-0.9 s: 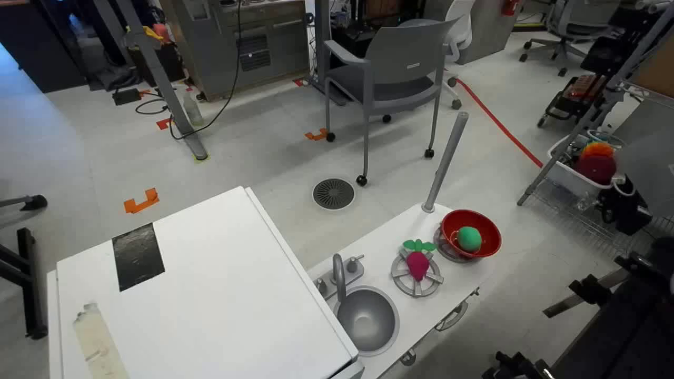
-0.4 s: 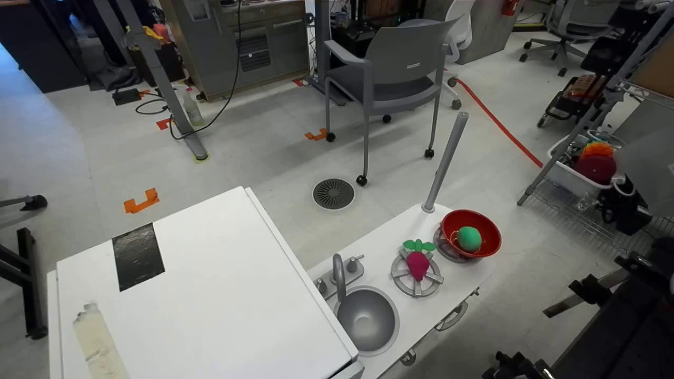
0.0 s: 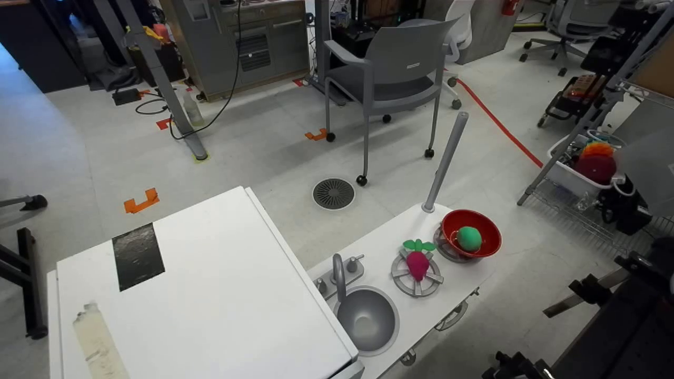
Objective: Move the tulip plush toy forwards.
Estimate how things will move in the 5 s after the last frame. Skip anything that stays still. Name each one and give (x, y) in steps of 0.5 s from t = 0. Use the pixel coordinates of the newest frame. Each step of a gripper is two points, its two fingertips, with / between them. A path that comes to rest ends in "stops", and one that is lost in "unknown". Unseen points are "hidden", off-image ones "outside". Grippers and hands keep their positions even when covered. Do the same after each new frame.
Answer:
gripper: outside (653, 196)/(590, 230) (536, 213)/(484, 226) (463, 238)/(422, 241) (436, 260)/(401, 261) (427, 265)/(400, 266) (417, 271)/(408, 271) (399, 291)/(394, 291) (392, 319)/(388, 320) (399, 320)/(395, 321) (432, 326)/(428, 327)

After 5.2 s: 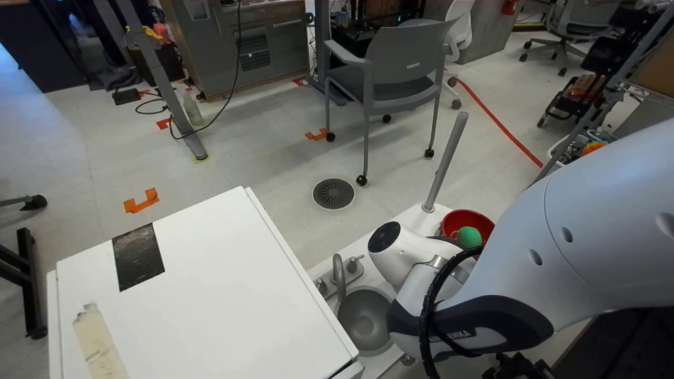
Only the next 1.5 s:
gripper: (455, 333)/(451, 334) (442, 324)/(437, 325) (427, 316)/(421, 318) (432, 306)/(406, 312)

